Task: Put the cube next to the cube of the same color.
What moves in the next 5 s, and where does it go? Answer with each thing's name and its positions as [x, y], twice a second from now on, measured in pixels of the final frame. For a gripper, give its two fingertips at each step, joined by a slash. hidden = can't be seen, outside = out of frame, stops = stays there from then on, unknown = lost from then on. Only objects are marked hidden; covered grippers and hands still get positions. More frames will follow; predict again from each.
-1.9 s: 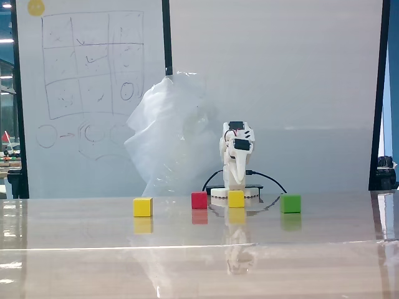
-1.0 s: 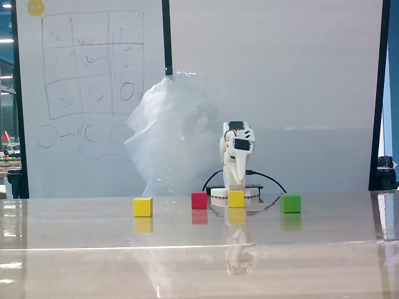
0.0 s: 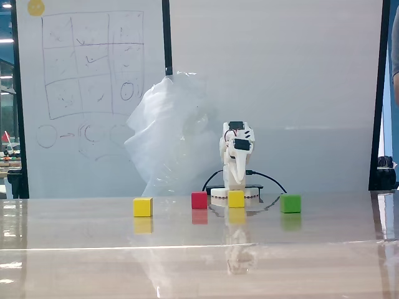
yellow cube: [236, 199] [236, 199] [236, 199] [236, 199] [236, 199] [236, 199] [236, 199] [236, 199] [236, 178] [230, 149] [190, 157]
white robot gripper: [240, 183]/[238, 183] [240, 183]/[238, 184] [240, 175]/[238, 176] [242, 176]/[238, 177] [243, 177]/[238, 177] [246, 175]/[238, 176] [247, 189]/[239, 189] [237, 202]/[233, 200] [232, 185]/[230, 183] [227, 154]/[223, 155] [183, 161]/[180, 164]

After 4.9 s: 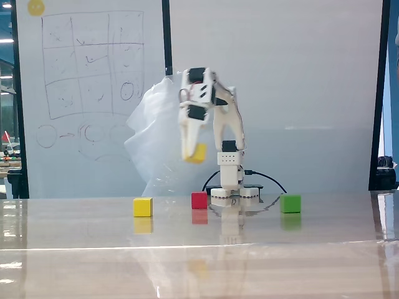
yellow cube: [196, 153] [166, 176] [162, 187] [159, 197] [157, 205] stops
white robot gripper: [190, 156]/[186, 159] [158, 179]/[158, 183] [155, 191]/[157, 192] [152, 202]/[155, 202] [157, 203]/[159, 203] [191, 147]/[189, 151] [227, 138]/[225, 140] [231, 183]/[231, 183] stops

